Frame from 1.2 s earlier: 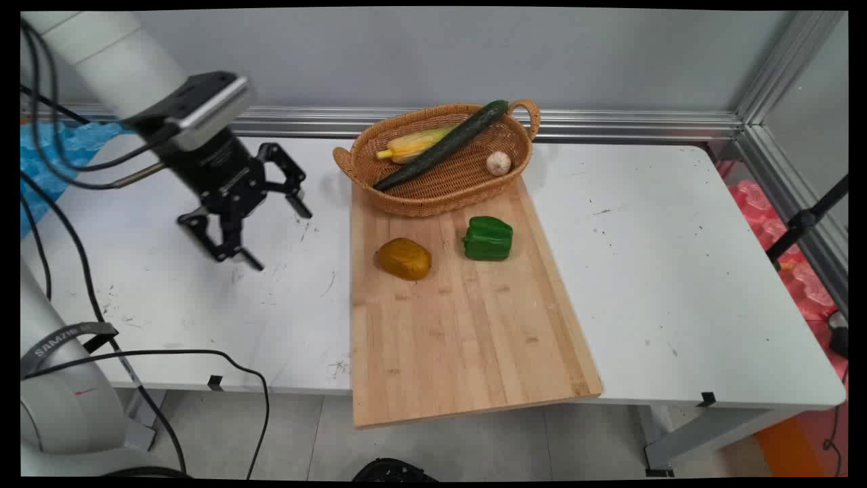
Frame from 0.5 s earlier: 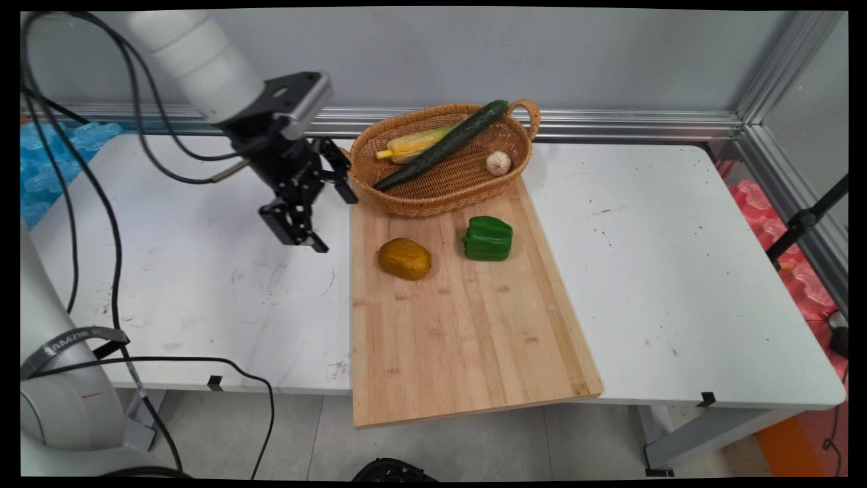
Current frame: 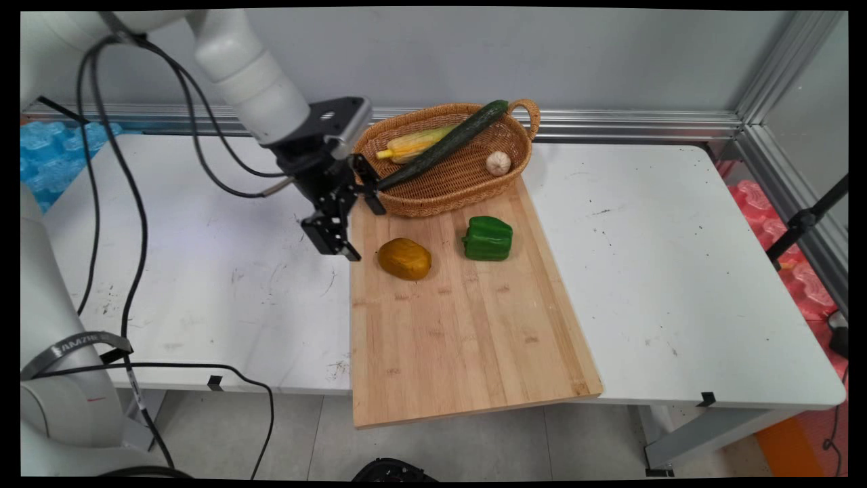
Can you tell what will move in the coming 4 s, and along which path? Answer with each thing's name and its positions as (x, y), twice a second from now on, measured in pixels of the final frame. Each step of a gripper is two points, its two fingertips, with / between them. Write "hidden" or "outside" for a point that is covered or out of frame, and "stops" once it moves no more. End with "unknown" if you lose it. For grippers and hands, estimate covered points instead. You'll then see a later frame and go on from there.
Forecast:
brown potato: (404, 259) (404, 259) (404, 259) (405, 245) (407, 223) (414, 170) (430, 140) (450, 141) (464, 157)
black robot gripper: (358, 259)/(382, 213) (378, 272)/(400, 227) (389, 275)/(408, 237) (396, 260)/(410, 227) (400, 235)/(409, 205) (409, 183)/(411, 157) (429, 152)/(427, 130) (451, 153)/(447, 132) (466, 169)/(461, 148)

